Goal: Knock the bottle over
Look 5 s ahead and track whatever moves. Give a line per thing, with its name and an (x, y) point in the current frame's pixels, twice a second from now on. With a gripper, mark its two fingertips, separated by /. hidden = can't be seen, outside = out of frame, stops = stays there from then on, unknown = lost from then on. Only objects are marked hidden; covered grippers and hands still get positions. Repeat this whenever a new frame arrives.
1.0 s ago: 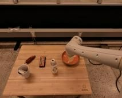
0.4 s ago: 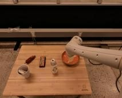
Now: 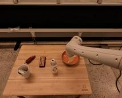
robot's right gripper: (66, 50)/(71, 62) (66, 50)/(71, 62) (66, 50)/(71, 62) (64, 50)/(69, 62) (57, 54)/(64, 65) (51, 56)/(59, 67) (45, 57)/(53, 68) (41, 54)/(49, 66) (41, 54)/(50, 65) (42, 55)/(51, 65) (46, 54)/(55, 64)

